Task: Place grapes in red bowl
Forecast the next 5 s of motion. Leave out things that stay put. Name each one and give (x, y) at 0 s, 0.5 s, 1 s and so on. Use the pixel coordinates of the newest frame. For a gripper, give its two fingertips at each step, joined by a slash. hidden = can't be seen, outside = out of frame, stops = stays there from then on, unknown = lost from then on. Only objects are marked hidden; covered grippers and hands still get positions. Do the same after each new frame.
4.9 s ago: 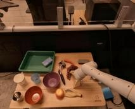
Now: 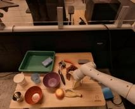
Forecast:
robot's right gripper: (72, 86)/(69, 73) (72, 85)/(68, 72) (73, 83)/(69, 70) (75, 79)/(71, 67) (75, 76)/(70, 64) (74, 75)/(68, 65) (72, 73)/(69, 69) (71, 72)/(71, 70) (72, 71)/(71, 70) (72, 70)/(72, 69) (72, 71)/(72, 70)

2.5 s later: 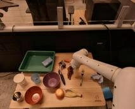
bunch of dark red grapes: (72, 71) (72, 71) (72, 72) (72, 72) (73, 72) (73, 72) (72, 73) (70, 74) (68, 75) (66, 76) (64, 76)
robot's right gripper: (74, 75)/(68, 65) (72, 73)/(69, 69) (71, 72)/(71, 70) (72, 71)/(71, 70) (72, 70)/(72, 69) (72, 71)/(72, 70) (73, 73)/(72, 71) (72, 74)/(72, 73) (70, 74)/(70, 73) (68, 74)/(67, 73) (66, 75)/(65, 74)

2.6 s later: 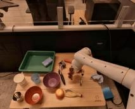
bunch of dark red grapes: (73, 73) (71, 73) (69, 74) (68, 75) (66, 76) (64, 77) (62, 77) (60, 78) (58, 79) (56, 80) (54, 81)
robot's right gripper: (72, 72)/(72, 70) (72, 73)/(72, 72) (72, 74)/(71, 73) (70, 74)/(69, 73) (67, 74)/(67, 73) (65, 75)/(64, 74) (63, 75)/(62, 75) (61, 76)/(60, 75) (59, 77)/(58, 76) (56, 78)/(55, 77) (54, 79)/(53, 79)

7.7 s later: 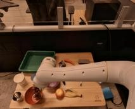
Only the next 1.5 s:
bunch of dark red grapes: (37, 93) (35, 93) (33, 91) (31, 91)
robot's right gripper: (36, 89)/(35, 89) (35, 90)/(34, 89) (30, 87)/(29, 87) (30, 90)/(23, 89)

